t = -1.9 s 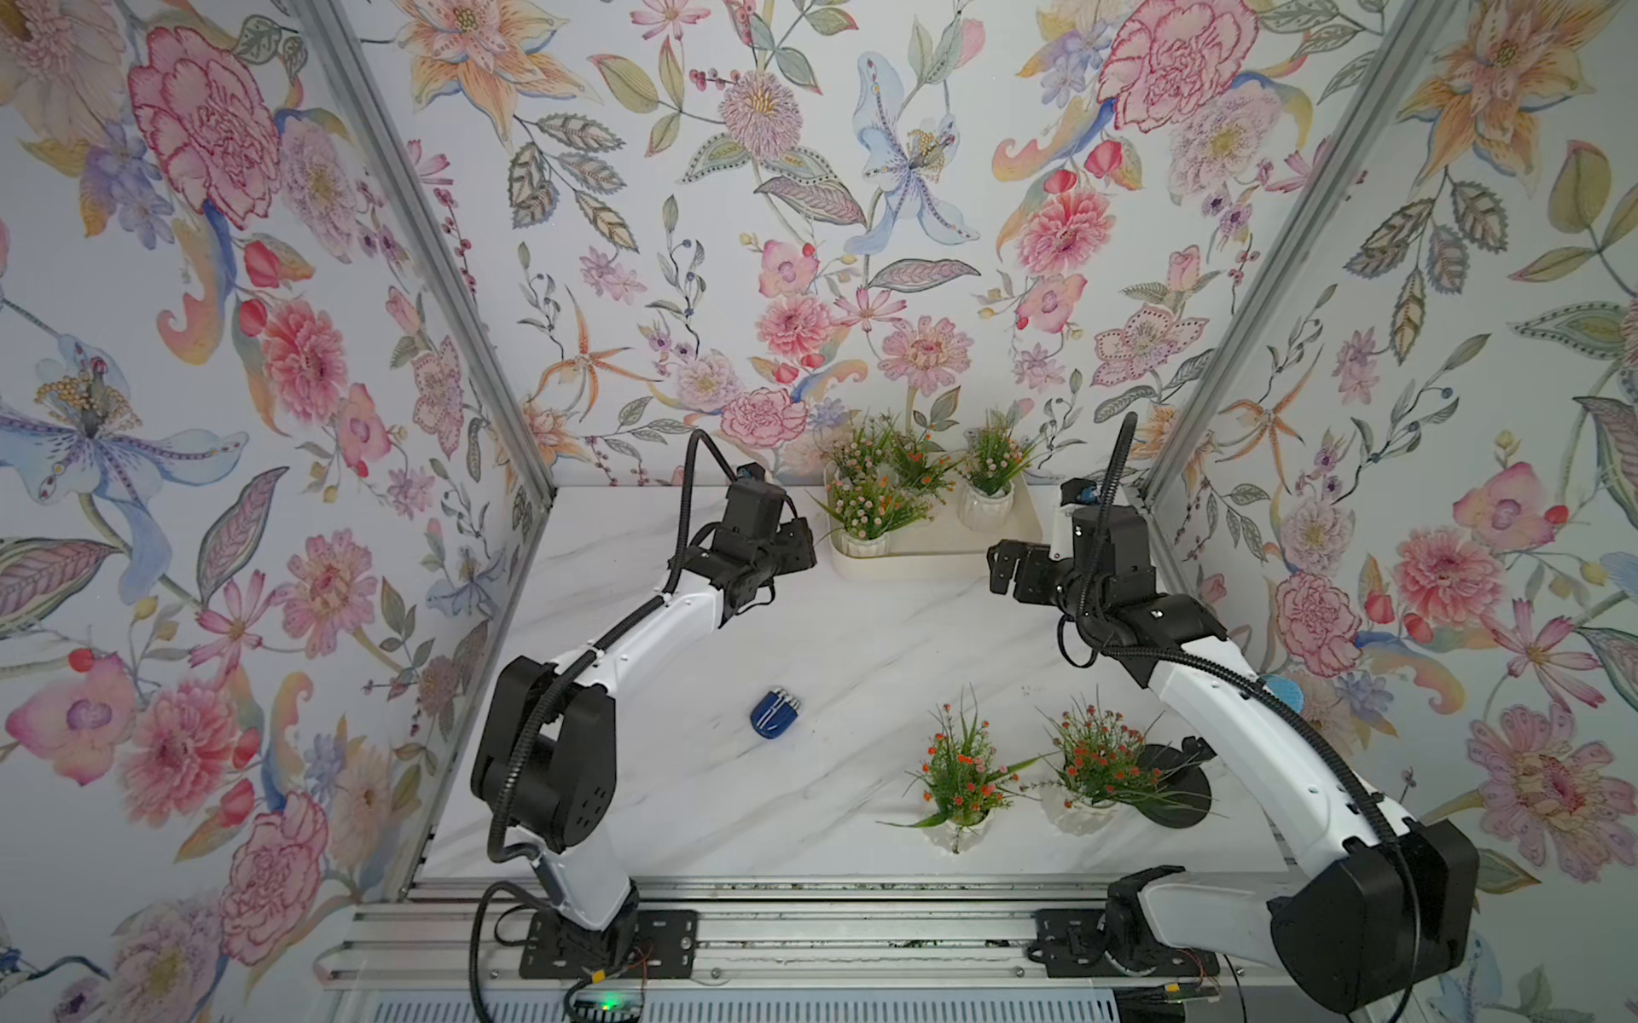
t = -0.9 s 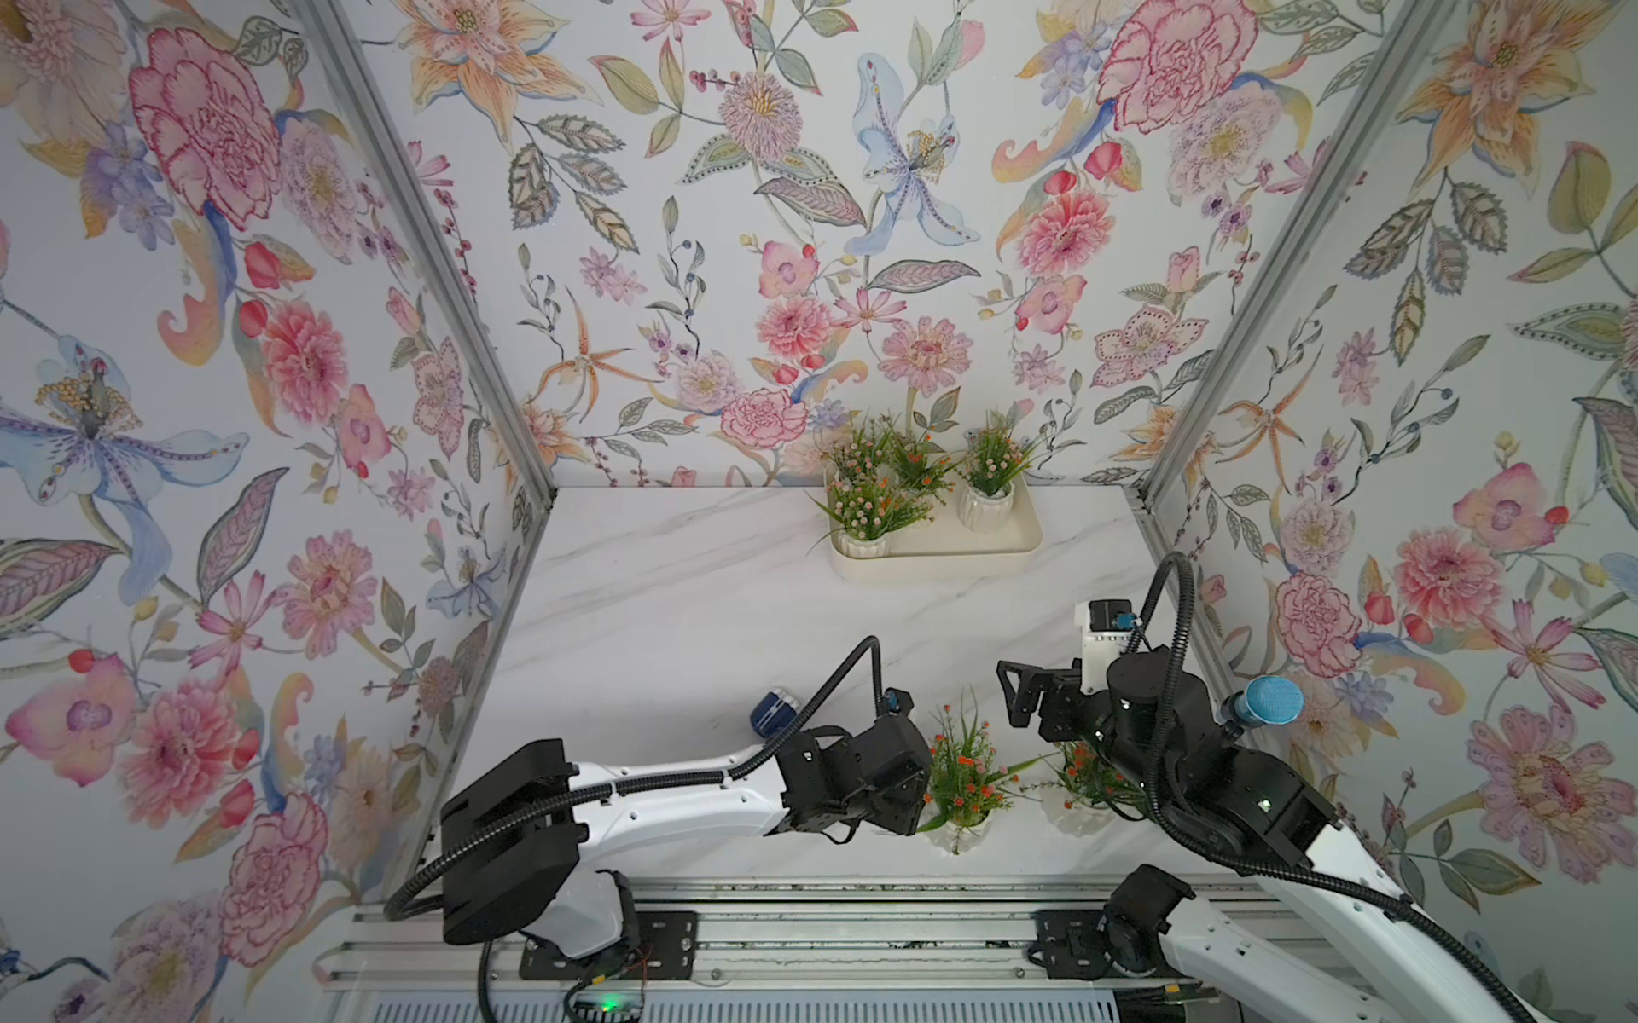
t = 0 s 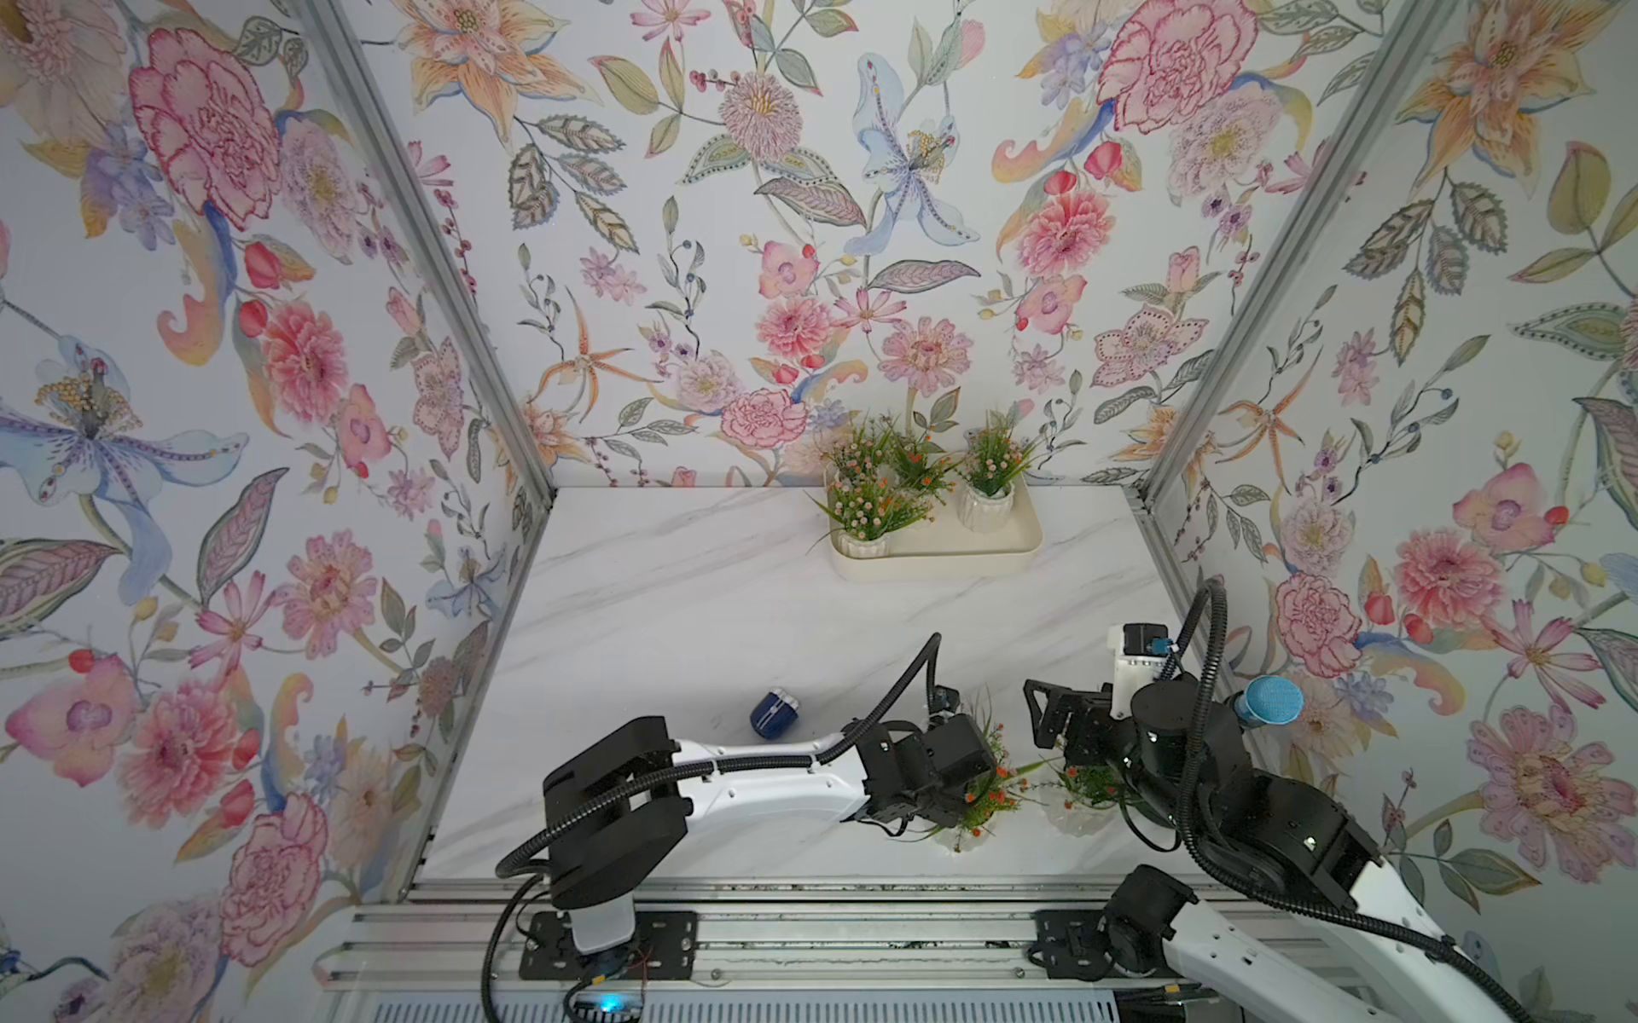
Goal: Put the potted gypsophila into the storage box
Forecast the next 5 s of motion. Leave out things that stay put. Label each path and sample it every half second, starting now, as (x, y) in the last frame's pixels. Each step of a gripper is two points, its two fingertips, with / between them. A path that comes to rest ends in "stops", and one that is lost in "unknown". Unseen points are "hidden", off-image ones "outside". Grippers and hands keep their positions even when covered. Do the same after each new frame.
potted plant with orange-red flowers: (967, 788) (967, 791) (967, 793) (967, 789) (949, 692) (953, 582) (945, 502) (924, 491) (922, 497) stops
robot's left gripper: (929, 791)/(958, 797) (943, 792)/(958, 796) (950, 788)/(957, 791) (949, 781)/(956, 783) (932, 688)/(939, 689) (938, 572)/(943, 572) (930, 500)/(935, 500) (906, 498)/(911, 498) (902, 513)/(907, 513) (901, 505)/(917, 505) (894, 489)/(923, 489)
robot's right gripper: (1026, 685)/(1098, 689) (1030, 685)/(1104, 691) (1028, 684)/(1102, 690) (1029, 683)/(1104, 689) (1025, 644)/(1105, 649) (1021, 569)/(1098, 580) (1006, 521)/(1076, 533) (992, 501)/(1060, 512) (984, 498)/(1051, 509) (983, 500)/(1049, 511) (1002, 523)/(1073, 535)

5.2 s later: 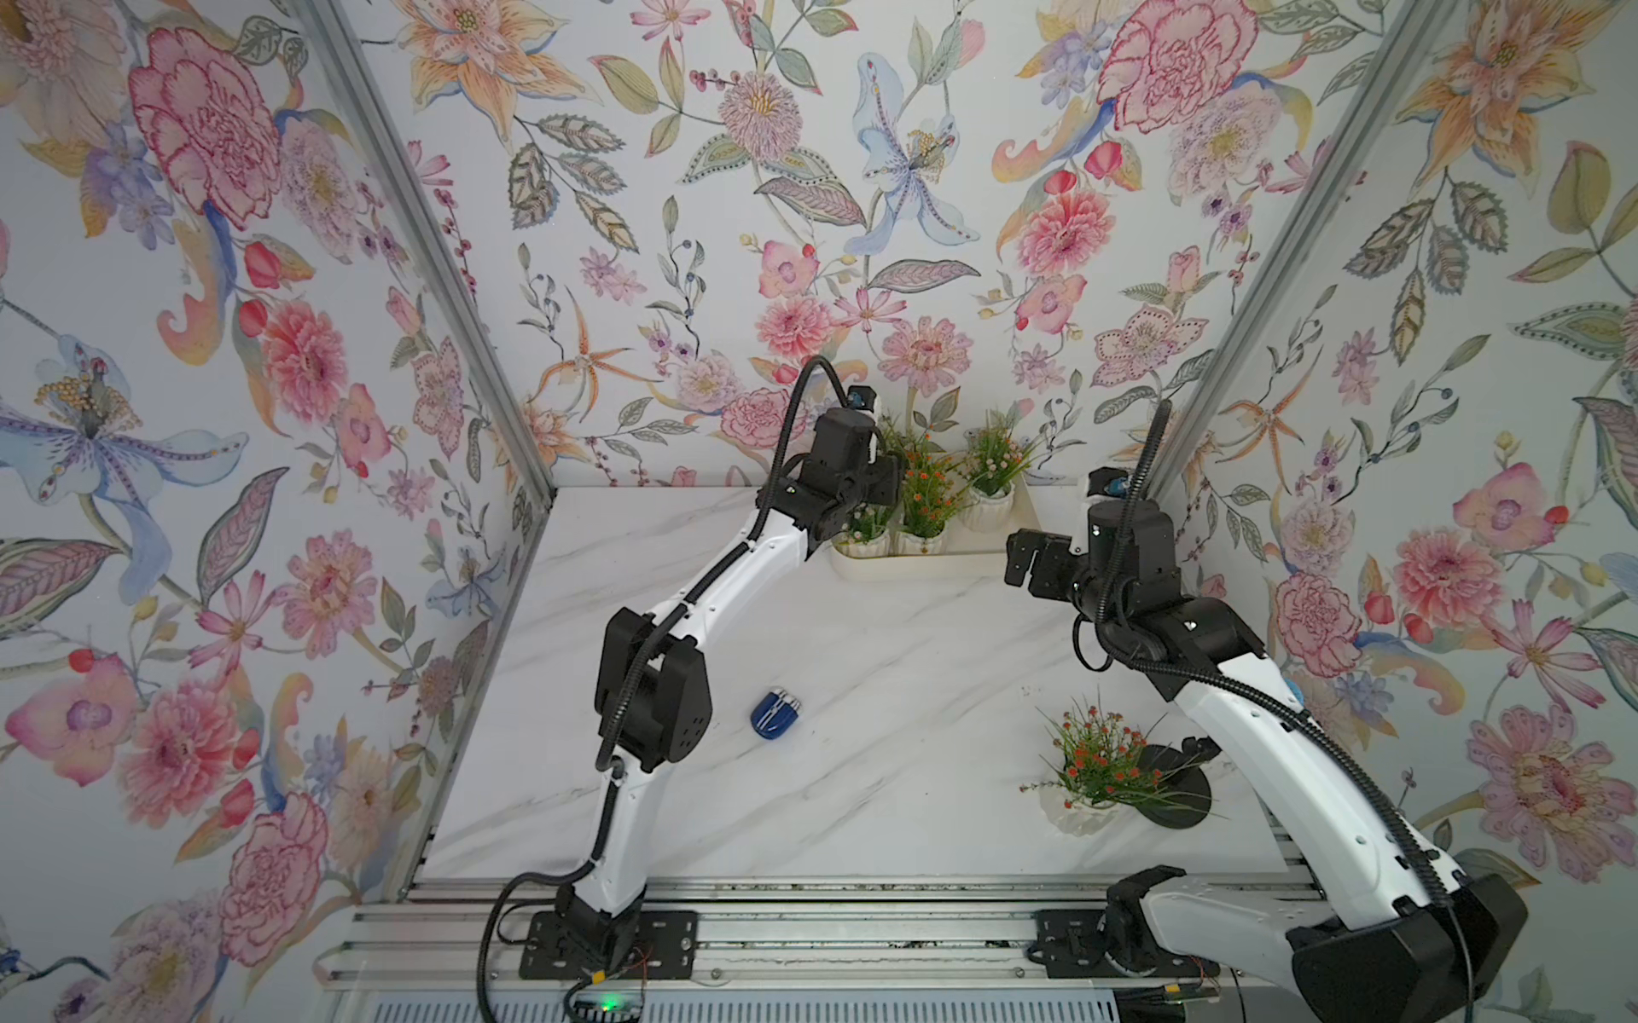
potted plant with red flowers: (1090, 772) (1090, 772) (1090, 772) (1090, 772) (1090, 772) (1092, 772) (1095, 774) (1095, 777) (1088, 764) (1064, 722) (1021, 548)
robot's left gripper: (873, 462)/(909, 461) (871, 436)/(919, 417) (945, 494)/(1005, 489) (949, 630)/(1002, 635) (985, 739)/(1032, 753) (1026, 741)/(1072, 759) (1048, 752)/(1090, 773) (1061, 755)/(1086, 769) (1068, 755)/(1076, 760) (1053, 728)/(1060, 732) (999, 538)/(1005, 539)
robot's right gripper: (1010, 540)/(1083, 552) (1033, 615)/(1114, 620) (1100, 655)/(1189, 665) (1124, 670)/(1220, 673) (1133, 677)/(1232, 679) (1134, 671)/(1232, 673) (1134, 666)/(1233, 666) (1135, 666)/(1235, 666) (1139, 665)/(1239, 666) (1131, 635)/(1233, 637) (1132, 549)/(1218, 569)

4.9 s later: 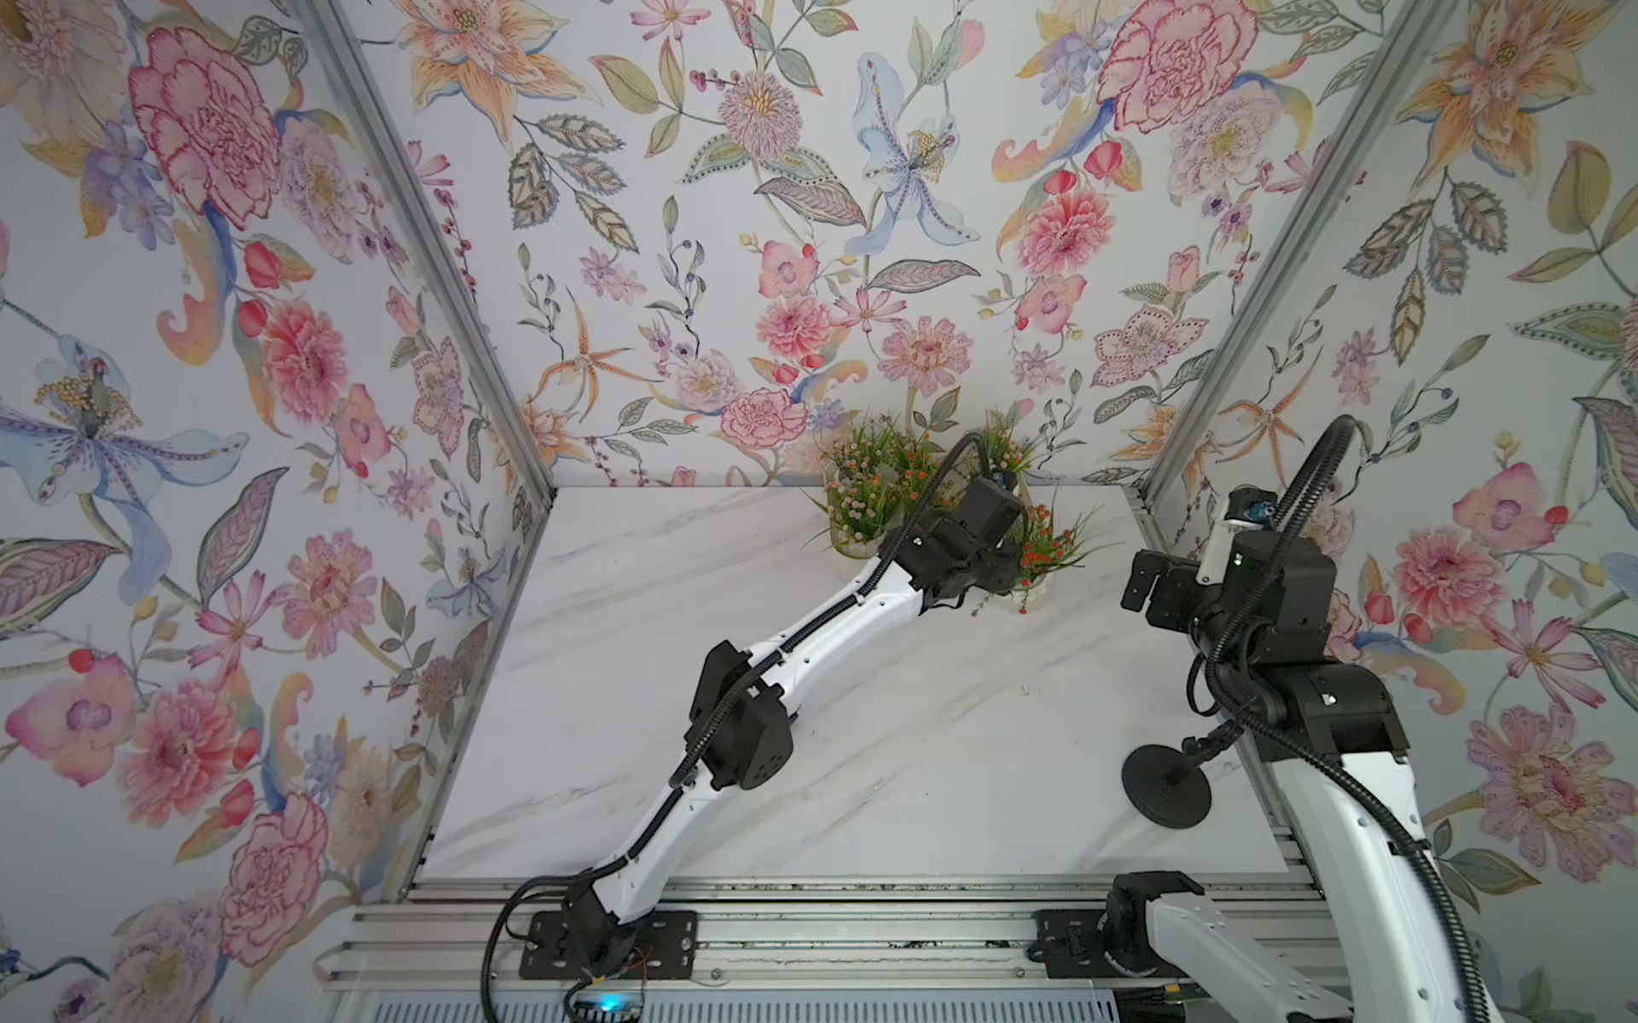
potted plant with red flowers: (1024, 555) (1006, 506) (1003, 501) (1001, 499) (998, 499) (998, 499) (996, 499) stops
robot's left gripper: (1006, 559)/(1012, 560) (984, 505)/(990, 505) (981, 499)/(987, 499) (979, 498)/(984, 498) (976, 500)/(982, 499) (973, 498)/(979, 498) (976, 499)/(982, 499) (977, 492)/(995, 494) (953, 476)/(979, 477) (899, 453)/(926, 451) (893, 455)/(919, 453)
robot's right gripper: (1137, 557)/(1227, 576) (1079, 531)/(1146, 555) (1039, 539)/(1086, 565) (1017, 520)/(1053, 540) (1009, 517)/(1033, 530) (1007, 516)/(1019, 523) (1009, 519)/(1014, 521) (1015, 525)/(1019, 527) (1021, 509)/(1024, 511) (1021, 496)/(1023, 497) (1014, 480)/(1021, 485)

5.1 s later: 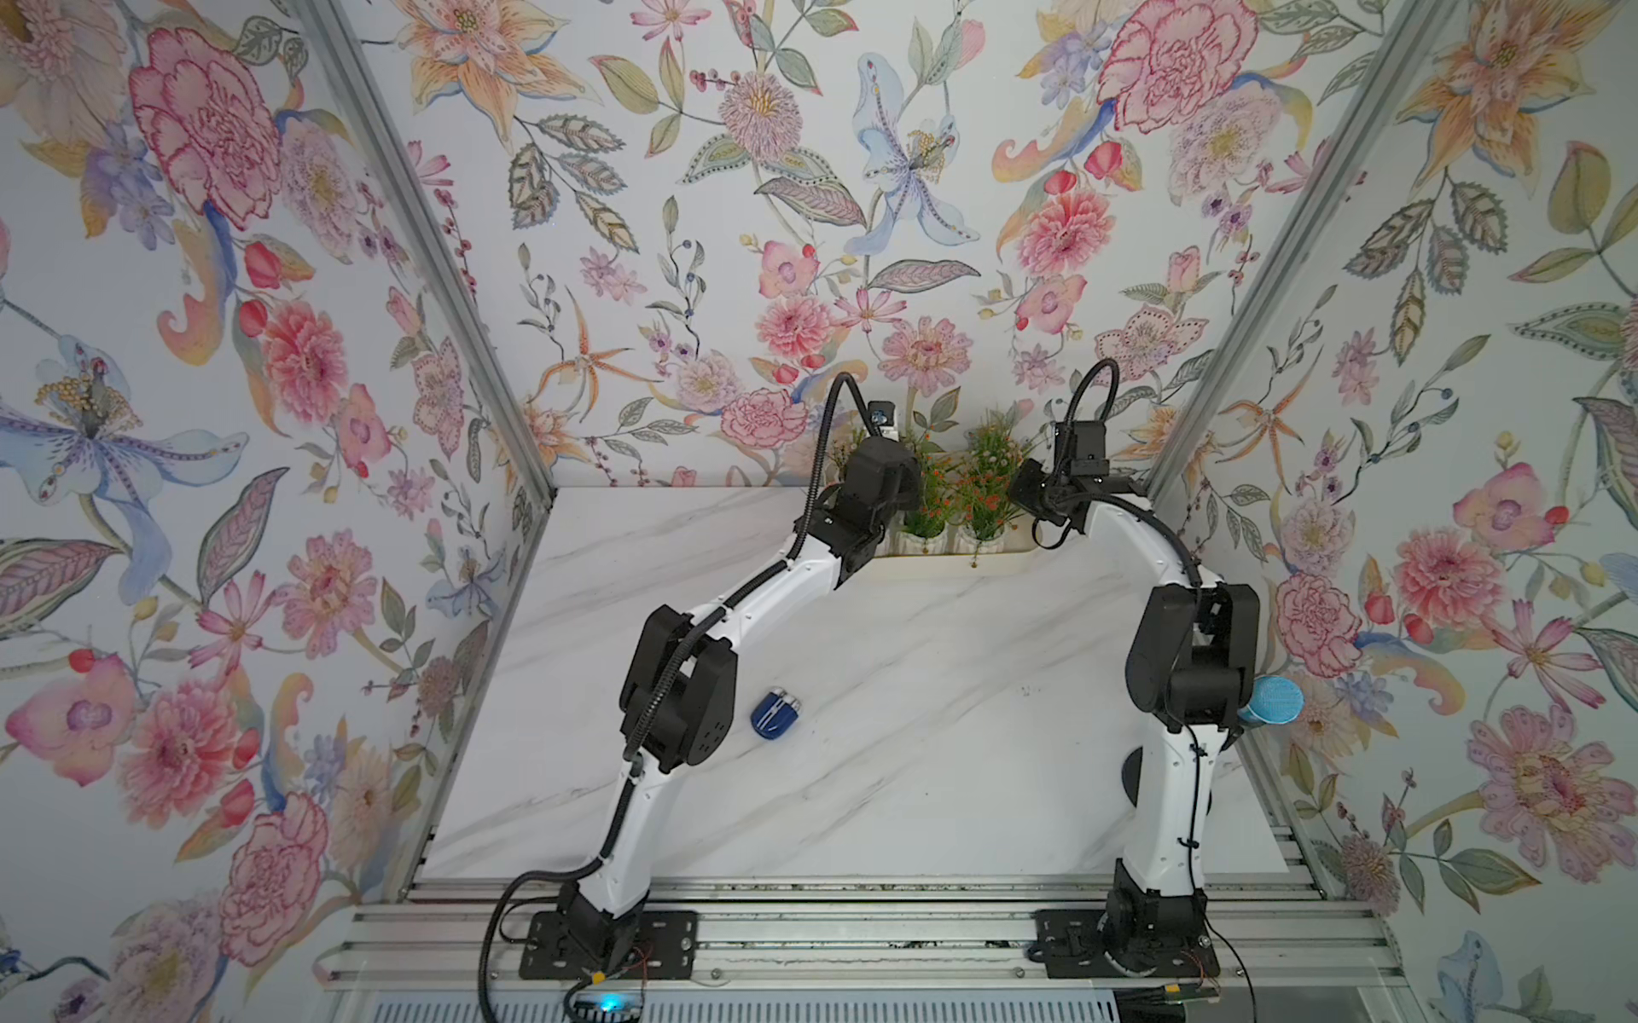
potted plant with orange-red flowers: (921, 506) (921, 506) (921, 506) (921, 506) (921, 506) (921, 509) (919, 542) (897, 629) (875, 665) stops
potted plant with red flowers: (985, 504) (985, 506) (985, 506) (985, 506) (985, 506) (985, 509) (985, 554) (973, 639) (955, 662) stops
cream storage box: (934, 519) (934, 519) (934, 519) (934, 519) (934, 519) (934, 522) (932, 555) (912, 628) (888, 657) stops
potted plant with pink flowers: hidden (865, 511) (865, 511) (865, 511) (865, 511) (865, 511) (858, 538) (828, 628) (801, 678) stops
potted plant with pale flowers: (863, 465) (863, 465) (863, 465) (863, 465) (863, 465) (863, 465) (863, 489) (834, 565) (801, 606) stops
potted plant with small orange flowers: (914, 471) (914, 471) (914, 471) (914, 471) (914, 471) (914, 471) (914, 497) (892, 573) (865, 609) stops
potted plant with pale flowers: (990, 471) (990, 471) (990, 471) (990, 471) (990, 471) (993, 471) (1003, 506) (986, 575) (957, 598) stops
small blue cup: (773, 714) (773, 714) (773, 714) (773, 714) (773, 714) (773, 714) (773, 714) (764, 720) (747, 734) stops
robot's left gripper: (889, 455)/(915, 453) (787, 464)/(830, 456) (637, 554)/(703, 530) (591, 625)/(657, 595) (591, 635)/(656, 603) (582, 639)/(645, 602) (582, 647)/(645, 611) (584, 654)/(647, 619) (577, 657)/(642, 625) (541, 675)/(605, 643) (565, 645)/(631, 625)
robot's right gripper: (1010, 485)/(1022, 492) (1021, 499)/(1057, 518) (1051, 565)/(1114, 586) (1052, 618)/(1118, 636) (1027, 538)/(1074, 561) (1022, 544)/(1033, 549) (1031, 597)/(1034, 598) (1021, 683)/(1024, 684) (1013, 664)/(1076, 689) (1084, 657)/(1153, 677) (1083, 676)/(1153, 690)

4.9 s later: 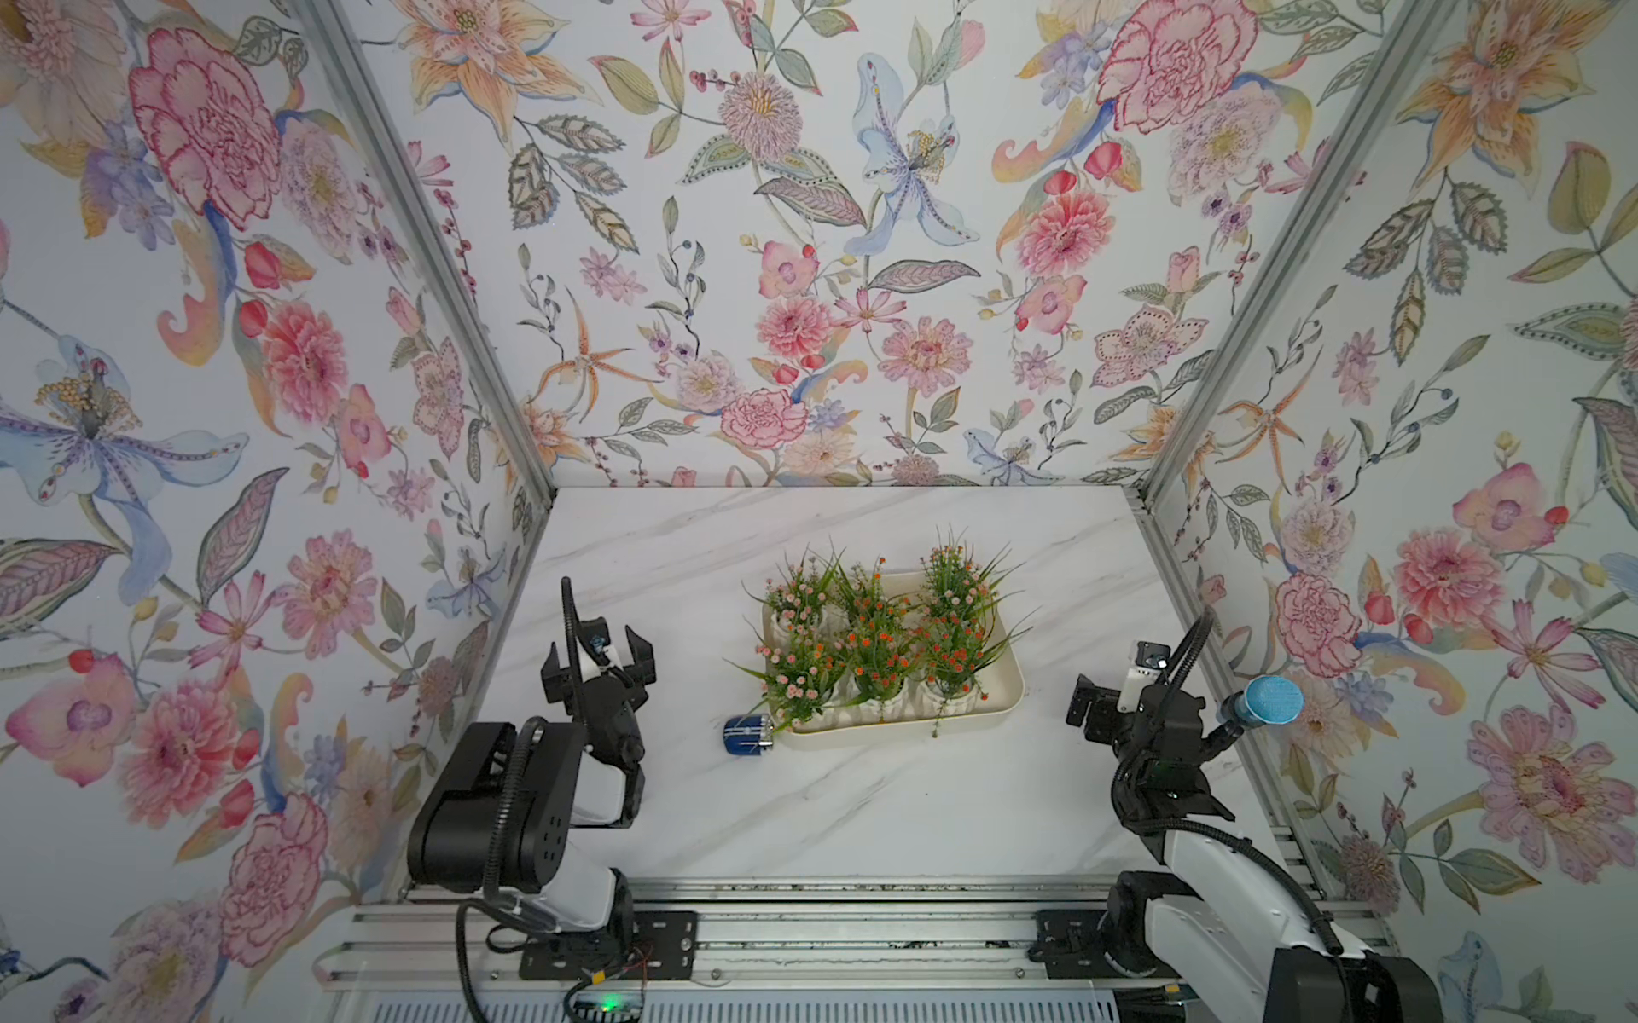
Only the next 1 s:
robot's right gripper: (1081, 678)/(1152, 691) (1074, 653)/(1140, 665) (1053, 633)/(1118, 639)

